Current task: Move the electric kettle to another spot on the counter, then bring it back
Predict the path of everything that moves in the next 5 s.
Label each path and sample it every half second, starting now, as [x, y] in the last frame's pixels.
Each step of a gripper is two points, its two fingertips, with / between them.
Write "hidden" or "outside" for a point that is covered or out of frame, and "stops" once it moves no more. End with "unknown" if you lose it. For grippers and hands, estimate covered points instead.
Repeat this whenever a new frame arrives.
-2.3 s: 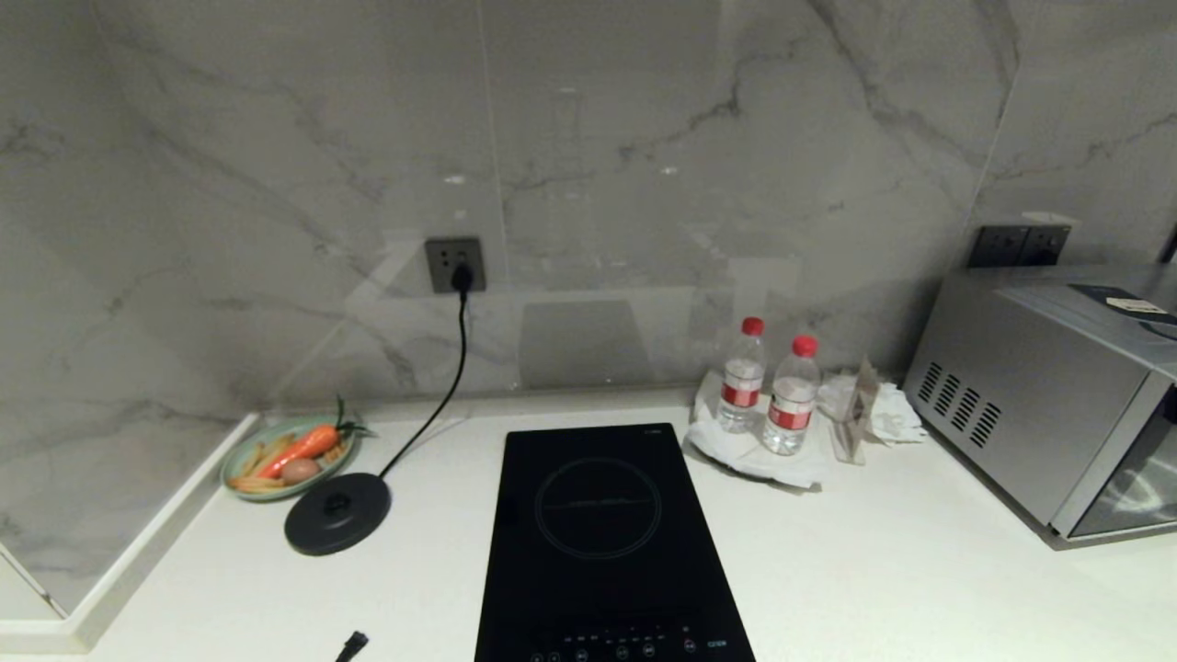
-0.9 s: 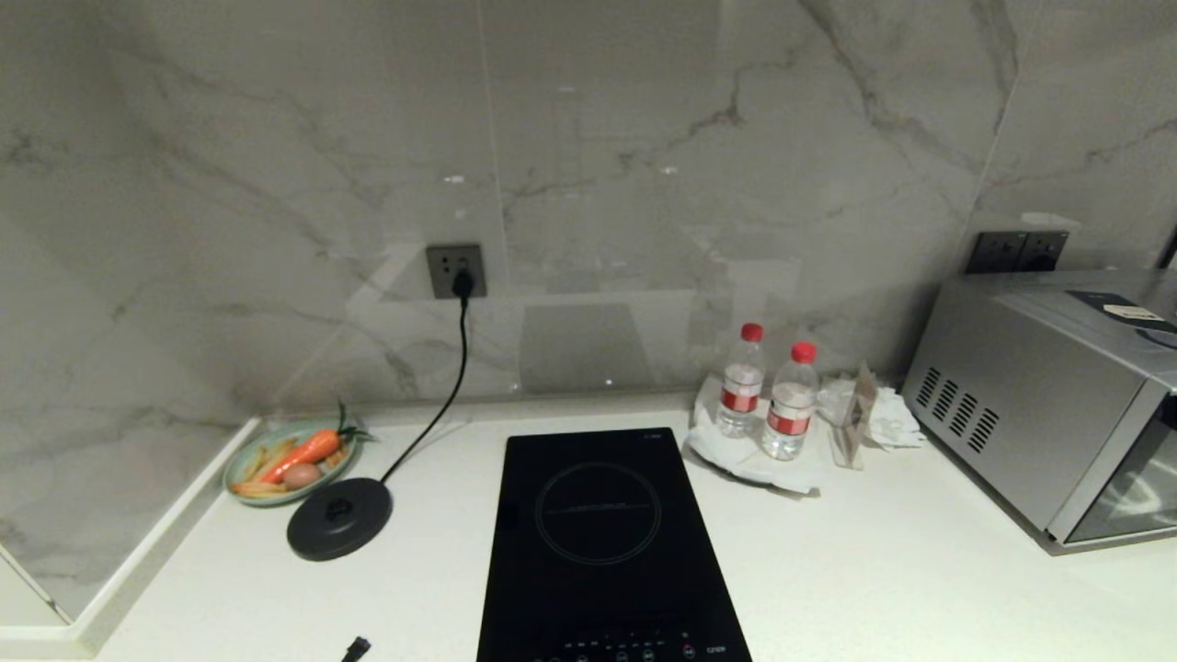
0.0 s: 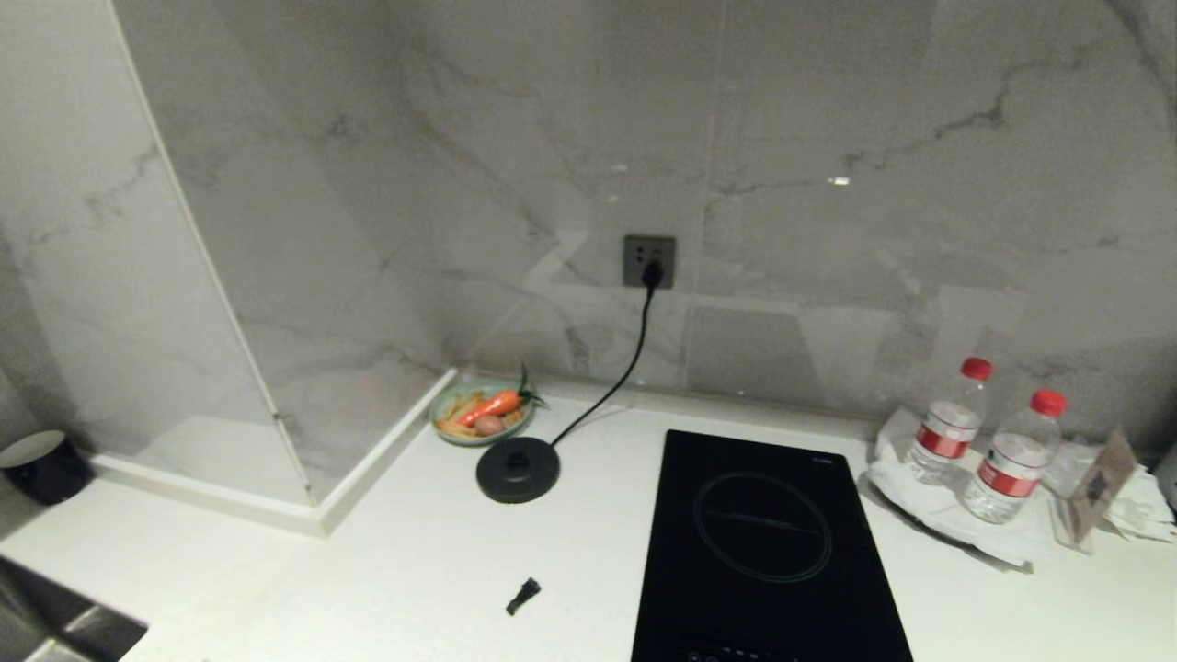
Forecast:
black electric kettle: hidden hidden [29, 610] [76, 572] stops
robot's left gripper: outside outside outside outside outside [75, 581]/[80, 580] [114, 629]/[123, 626] [121, 594]/[204, 560] [122, 585]/[225, 541] [131, 572]/[239, 526] [126, 558]/[234, 513]

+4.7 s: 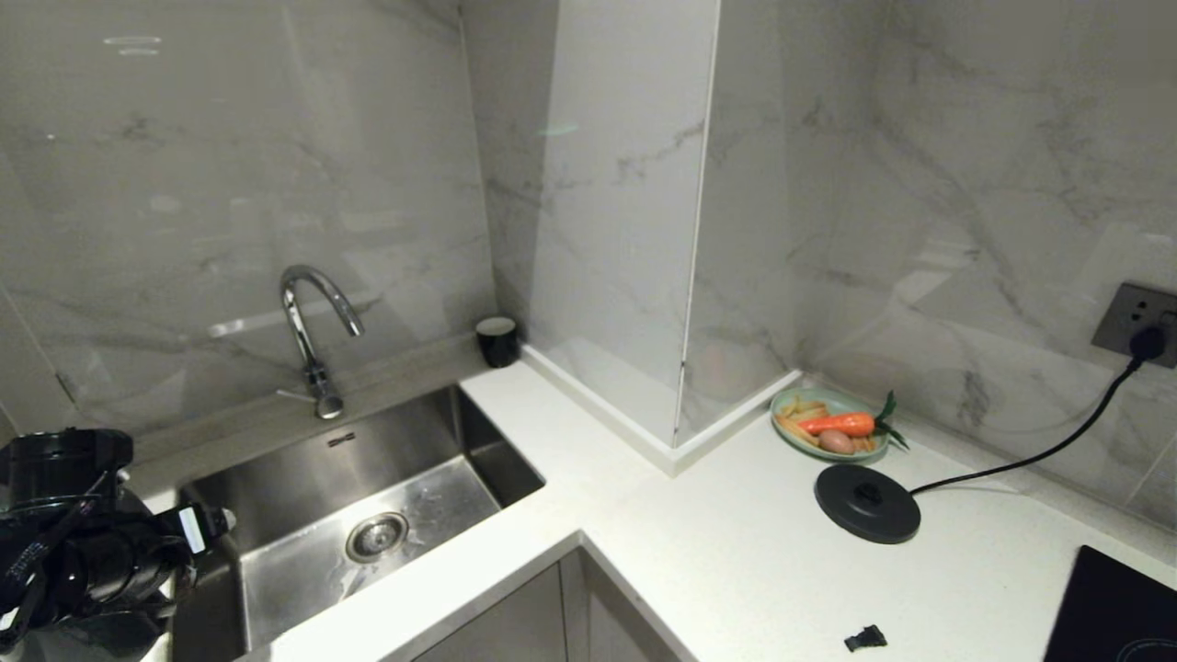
robot's left gripper: [128, 554]/[236, 510] [131, 552]/[238, 507] [138, 526]/[240, 483] [136, 517]/[234, 472] [136, 522]/[233, 477] [135, 514]/[231, 471] [132, 508]/[229, 464] [126, 494]/[223, 453] [124, 499]/[221, 457] [143, 491]/[205, 465] [166, 483]/[186, 475]

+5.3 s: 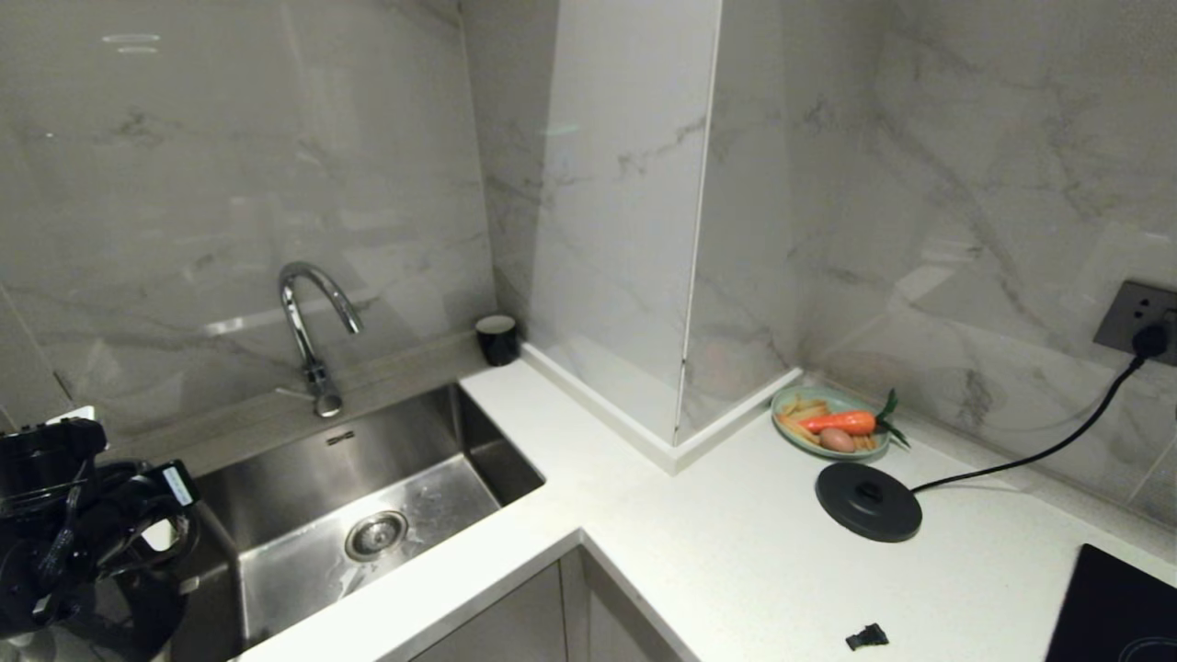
black electric kettle: [90, 565] [117, 553] [148, 538] [190, 511] [202, 499] [202, 501] [202, 503] [201, 504] [207, 500] [221, 496] [235, 498]
robot's left gripper: [165, 477]/[185, 468] [164, 446]/[185, 438] [210, 429]/[231, 423] [255, 397]/[276, 393] [262, 392]/[284, 388] [265, 393]/[286, 389] [265, 394]/[286, 390] [265, 393]/[287, 389] [271, 391]/[293, 388] [273, 393]/[294, 390] [290, 401]/[311, 398]

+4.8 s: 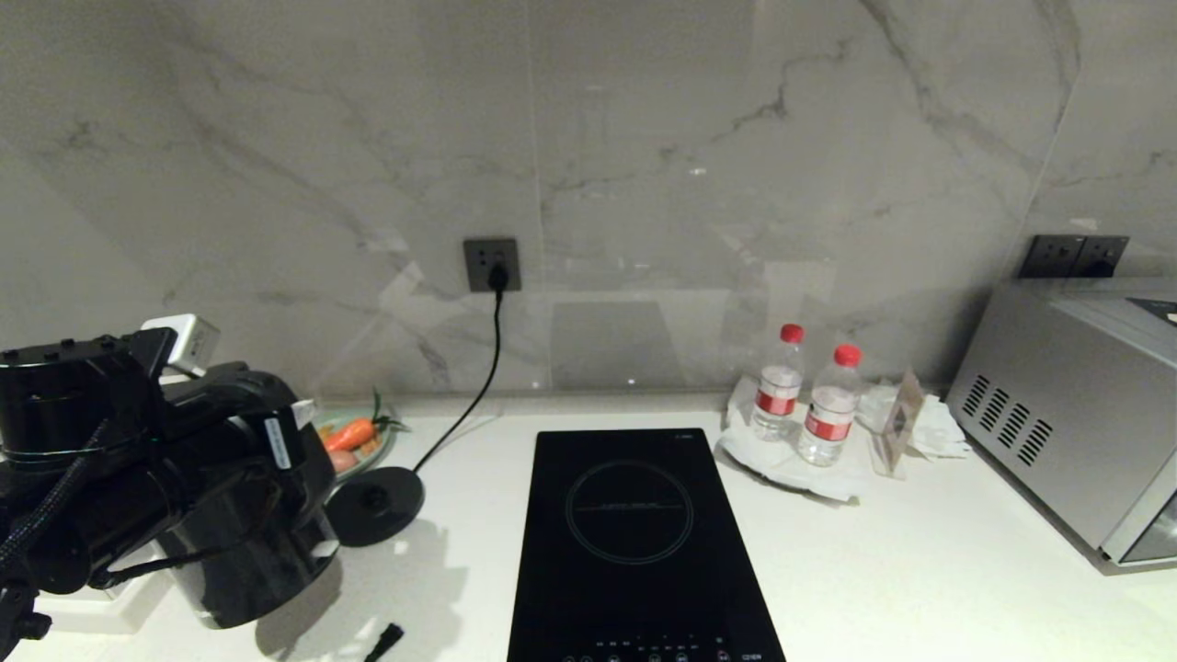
black electric kettle: [234, 493] [237, 505] [267, 485] [299, 463] [344, 436] [372, 423] [368, 425] [357, 433] [357, 437] stops
robot's left gripper: [282, 395]/[303, 392] [292, 403]/[313, 401] [301, 400]/[322, 398] [348, 372]/[368, 371] [409, 338]/[426, 335] [434, 341]/[449, 339] [421, 357]/[436, 354] [410, 376]/[425, 374] [410, 390]/[426, 387] [414, 403]/[428, 401] [419, 393]/[433, 391]

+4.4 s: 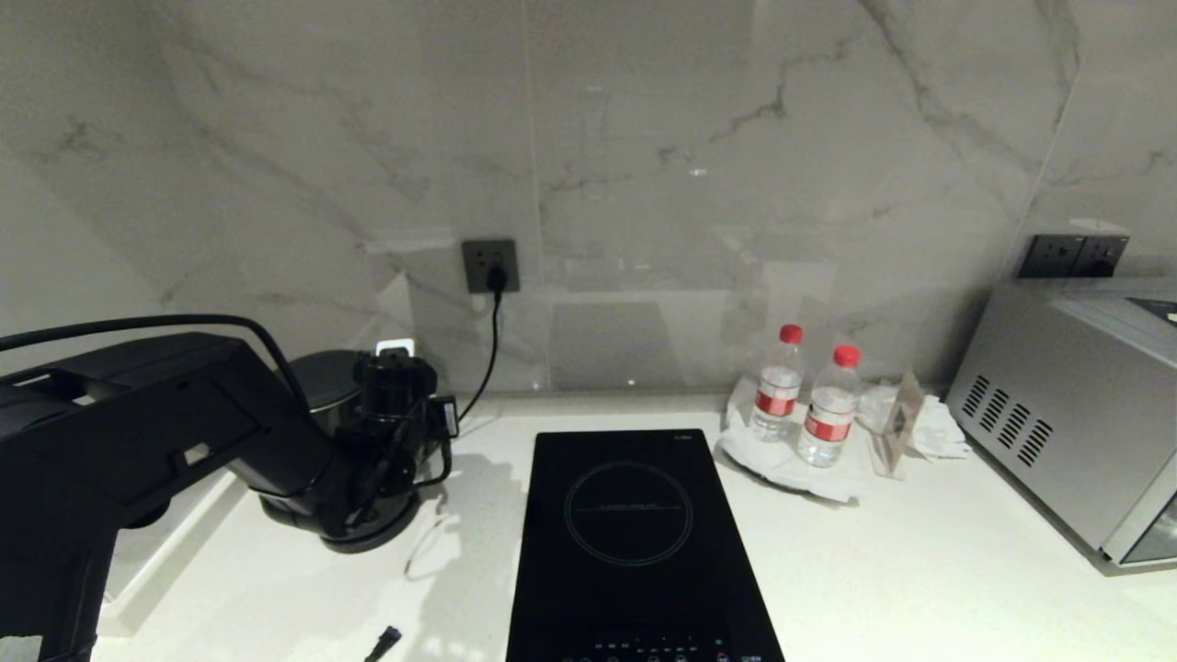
robot's left gripper: [412, 400]/[427, 397] [416, 395]/[431, 393] [431, 395]/[445, 393] [432, 398]/[446, 396] [431, 398]/[445, 396] [418, 398]/[452, 394] [407, 406]/[467, 401] [397, 437]/[469, 430] [431, 466]/[509, 466] [456, 474]/[518, 476] [500, 468]/[503, 468]

